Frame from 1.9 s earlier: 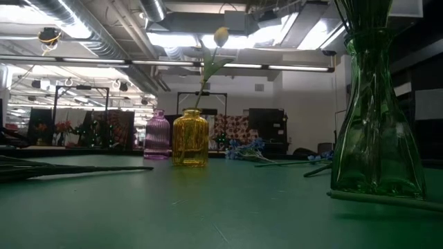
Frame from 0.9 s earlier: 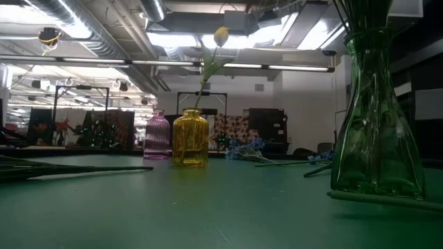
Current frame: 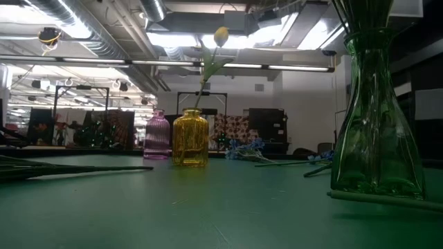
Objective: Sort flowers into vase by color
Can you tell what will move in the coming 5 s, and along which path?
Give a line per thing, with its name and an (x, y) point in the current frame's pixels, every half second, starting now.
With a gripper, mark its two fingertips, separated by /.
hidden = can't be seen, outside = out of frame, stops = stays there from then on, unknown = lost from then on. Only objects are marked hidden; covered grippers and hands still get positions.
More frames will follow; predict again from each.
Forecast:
green glass vase: (375, 121) (375, 121) (375, 121) (375, 121) (375, 121) (375, 121) (375, 121) (375, 121) (377, 121) (372, 120) (361, 120)
bouquet with many green stems: (368, 57) (366, 59) (365, 62) (365, 62) (365, 62) (365, 62) (365, 62) (365, 62) (367, 62) (365, 61) (356, 60)

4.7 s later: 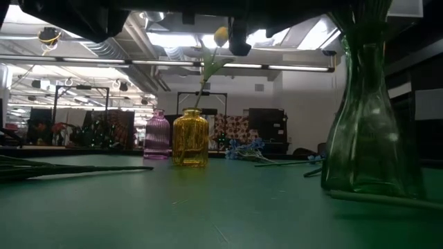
green glass vase: (368, 119) (356, 120) (344, 121) (332, 122) stops
bouquet with many green stems: (363, 59) (351, 60) (339, 60) (327, 61) stops
robot's left gripper: outside (343, 1)/outside (315, 2)/outside outside outside outside outside outside outside outside outside

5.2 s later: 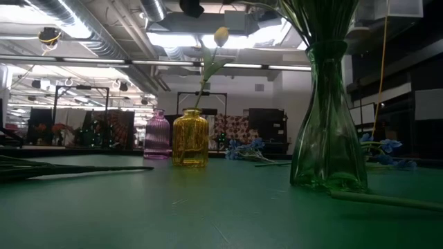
robot's left gripper: outside outside outside outside outside outside outside (68, 44)/(64, 19) (59, 98)/(58, 78) (37, 140)/(33, 127) (29, 181)/(25, 174)

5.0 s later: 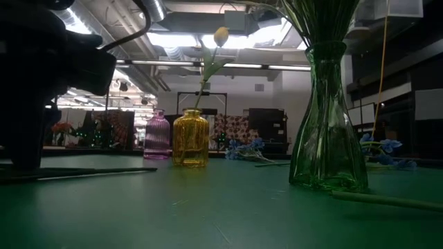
long-stemmed blue flower bunch: (48, 173) (49, 173) (50, 174) (45, 169) (40, 124) (62, 55) (112, 33) (144, 14) (147, 24) (125, 35) (119, 32)
robot's left gripper: (29, 181)/(25, 174) (35, 161)/(31, 146) (34, 179)/(31, 172) (33, 179)/(31, 176) (31, 127)/(31, 127) (123, 52)/(123, 52) (160, 38)/(160, 38) (158, 32)/(158, 32) (143, 57)/(142, 57) (132, 62)/(132, 62) (125, 59)/(125, 59)

